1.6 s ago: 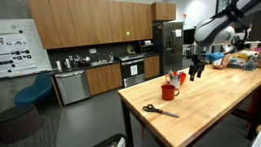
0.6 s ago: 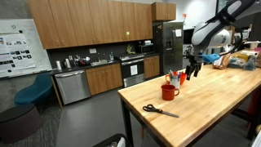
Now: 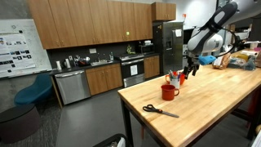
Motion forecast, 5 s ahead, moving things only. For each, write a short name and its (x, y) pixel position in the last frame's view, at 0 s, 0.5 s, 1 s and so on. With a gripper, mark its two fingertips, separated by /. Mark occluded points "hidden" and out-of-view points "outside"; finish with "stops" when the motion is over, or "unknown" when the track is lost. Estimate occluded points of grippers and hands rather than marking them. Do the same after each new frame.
white pen cup: (175, 84) (174, 84) (174, 84) (173, 84) (169, 84) (165, 85) stops
blue and white pen: (177, 80) (177, 80) (176, 80) (175, 80) (171, 81) (168, 81) stops
dark-capped marker: (175, 80) (175, 80) (174, 80) (173, 80) (170, 80) (166, 80) stops
gripper: (193, 76)/(186, 79) (191, 75)/(184, 78) (189, 76)/(182, 79) (186, 77)/(178, 80) (181, 77)/(173, 81) (178, 80)/(171, 84) (179, 77)/(172, 81) (181, 68)/(174, 72) (181, 68)/(174, 72) (179, 70)/(172, 73) (179, 74)/(172, 77)

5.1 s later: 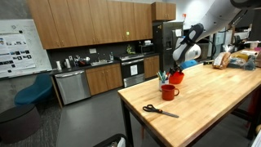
red bowl: (175, 78) (181, 80) (186, 82) (189, 83) stops
gripper: (179, 74)/(172, 78) (184, 76)/(177, 79) (193, 79)/(185, 82) (198, 82)/(190, 85) (194, 75)/(186, 78) (183, 71)/(174, 72) (175, 71)/(166, 70) (174, 75)/(164, 73) (174, 75)/(164, 73) (173, 77)/(166, 76) (171, 78)/(169, 78)

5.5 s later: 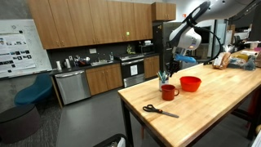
blue and white pen: (166, 81) (166, 81) (167, 81) (167, 80) (167, 79) (168, 73) (176, 66) (186, 65) (190, 71) (191, 76) (190, 79)
gripper: (170, 77)/(168, 77) (173, 77)/(166, 76) (175, 77)/(165, 75) (172, 77)/(167, 76) (170, 75)/(168, 75) (170, 69)/(168, 69) (178, 60)/(177, 60) (190, 57)/(189, 57) (193, 65)/(192, 64) (194, 71)/(193, 71) (193, 74)/(192, 74)

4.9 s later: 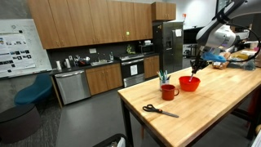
gripper: (194, 74)/(193, 74) (192, 75)/(190, 74) (194, 74)/(188, 73) (192, 67)/(182, 67) (182, 67)/(173, 67) (176, 70)/(167, 69) (172, 71)/(164, 71) (168, 72)/(162, 73) stops

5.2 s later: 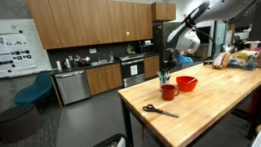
dark-capped marker: (164, 79) (164, 79) (164, 79) (164, 79) (164, 79) (164, 79) (164, 79) (165, 79) (167, 79) (167, 77) (166, 73)

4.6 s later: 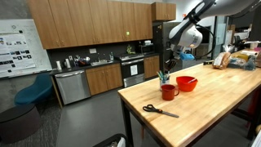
dark-capped marker: (167, 77) (166, 72) (172, 70) (178, 69) (185, 68) (187, 75) (184, 80) stops
gripper: (167, 74)/(166, 74) (166, 67)/(165, 68) (170, 56)/(169, 56) (182, 52)/(181, 52) (187, 61)/(186, 61) (190, 69)/(189, 69) (190, 72)/(184, 71) (184, 68)/(176, 67) (177, 71)/(169, 69) (173, 73)/(166, 72) (169, 75)/(164, 74)

